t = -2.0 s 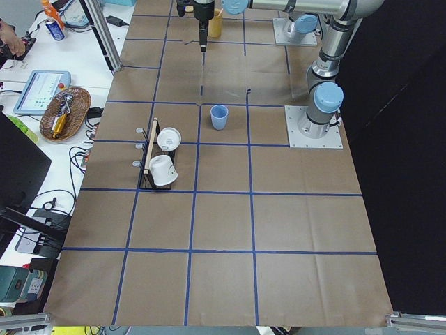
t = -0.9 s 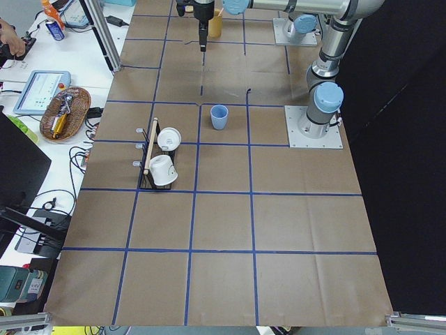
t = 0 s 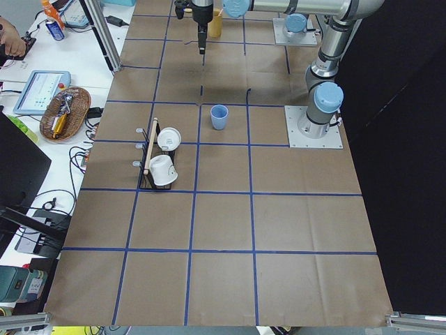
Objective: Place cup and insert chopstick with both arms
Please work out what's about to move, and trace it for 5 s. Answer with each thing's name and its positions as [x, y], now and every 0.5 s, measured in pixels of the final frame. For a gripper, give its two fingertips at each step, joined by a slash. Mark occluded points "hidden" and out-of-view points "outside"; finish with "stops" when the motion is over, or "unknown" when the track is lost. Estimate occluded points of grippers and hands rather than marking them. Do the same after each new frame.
robot's right gripper: outside outside [226, 4]/outside [226, 9]/[222, 1] [228, 10]/[223, 3] [230, 12]/[226, 4] [231, 10]/[229, 5] [231, 9]/[228, 5] [230, 9]/[228, 6] [229, 7]/[229, 6] outside

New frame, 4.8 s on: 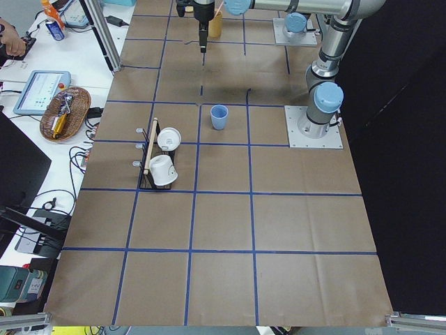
robot's left gripper: [203, 53]/[205, 39] [203, 54]/[204, 40] [202, 55]/[203, 42] [202, 55]/[203, 42] [202, 55]/[202, 42] [202, 56]/[203, 42] [206, 63]/[207, 50] [211, 83]/[212, 69] [219, 101]/[220, 87] [220, 109]/[221, 96] [220, 113]/[221, 100]
robot's right gripper: [228, 3]/[228, 2] outside outside outside outside outside outside outside outside stops

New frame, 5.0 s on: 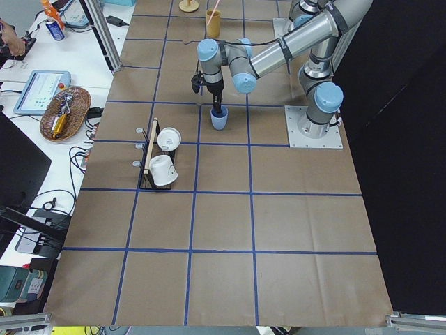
light blue cup: [219, 117] [218, 116] [213, 109] [206, 90] [201, 71] [203, 66] [203, 62] stops
robot's left gripper: [220, 113]/[221, 100] [219, 109]/[219, 106] [215, 102]/[215, 102] [206, 80]/[206, 79] [201, 60]/[201, 59] [205, 55]/[205, 55] [205, 54]/[206, 54] [202, 56]/[203, 51] [198, 46]/[199, 35] [202, 45]/[201, 33] [212, 49]/[211, 36]
robot's right gripper: outside outside outside outside outside outside outside outside outside outside [228, 5]/[228, 5]

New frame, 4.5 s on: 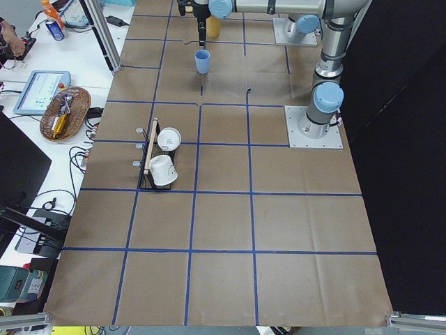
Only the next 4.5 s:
pink chopstick: hidden hidden hidden [208, 43] [208, 44] [208, 46] [207, 52] [207, 57] stops
robot's left gripper: [202, 46]/[202, 34] [213, 50]/[212, 36] [216, 52]/[214, 38] stops
robot's right gripper: outside [228, 6]/[228, 6] [227, 18]/[227, 17] [222, 22]/[222, 22] [220, 27]/[220, 27] [219, 31]/[219, 30] [216, 30]/[216, 24] [211, 11]/[212, 4] outside outside

